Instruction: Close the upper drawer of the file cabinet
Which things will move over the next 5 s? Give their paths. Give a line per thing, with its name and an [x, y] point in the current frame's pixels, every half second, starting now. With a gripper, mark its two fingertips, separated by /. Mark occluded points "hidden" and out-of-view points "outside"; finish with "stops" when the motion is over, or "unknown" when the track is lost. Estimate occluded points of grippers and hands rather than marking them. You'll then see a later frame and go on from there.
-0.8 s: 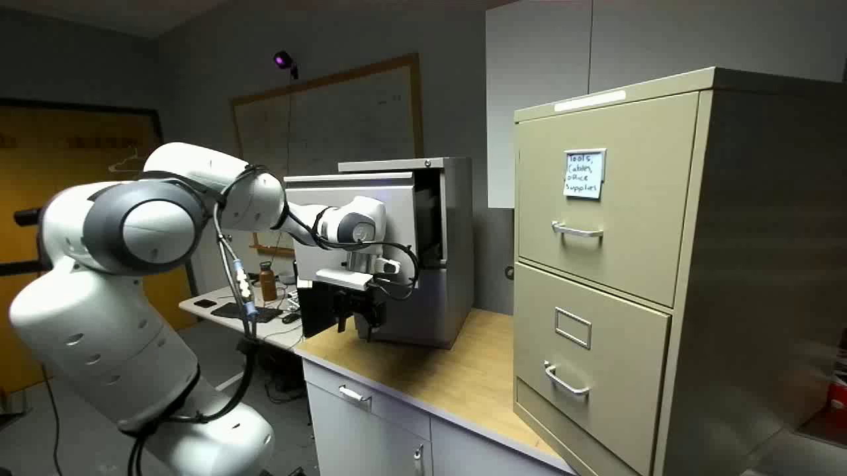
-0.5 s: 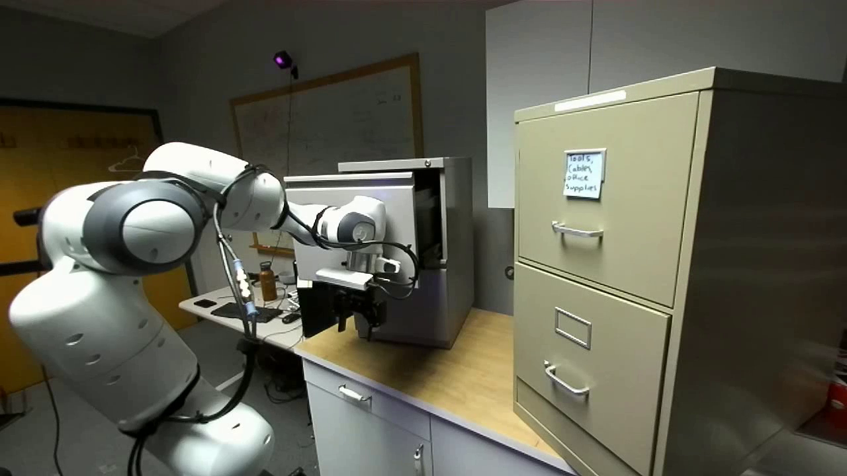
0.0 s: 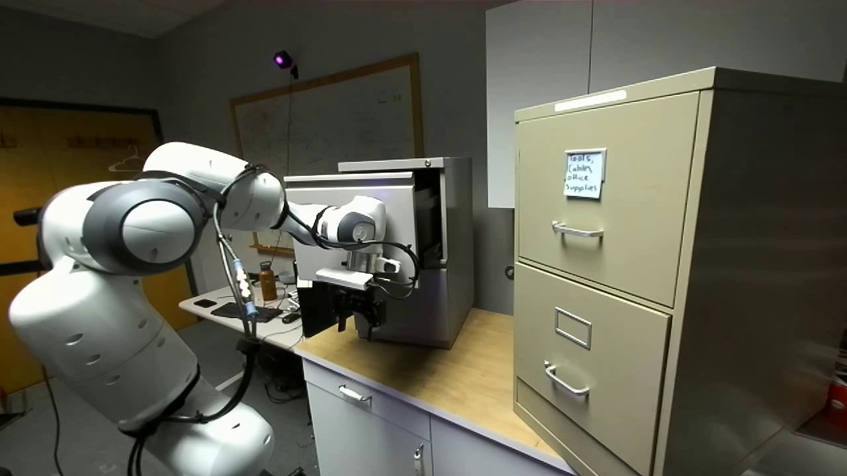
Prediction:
gray upper file cabinet drawer: [361, 229] [361, 229] [361, 229] [361, 229] [361, 229] [361, 229] [364, 227] [370, 224] [380, 219] [385, 217] [390, 215]
gripper: [371, 340]/[343, 331] [371, 340]/[343, 331] [371, 341]/[343, 333] [373, 332]/[346, 325] [370, 309]/[354, 306] [364, 279]/[364, 279] [363, 259]/[363, 259] [370, 248]/[370, 248] [386, 239]/[385, 239] [396, 228]/[395, 228] [401, 225]/[401, 225]

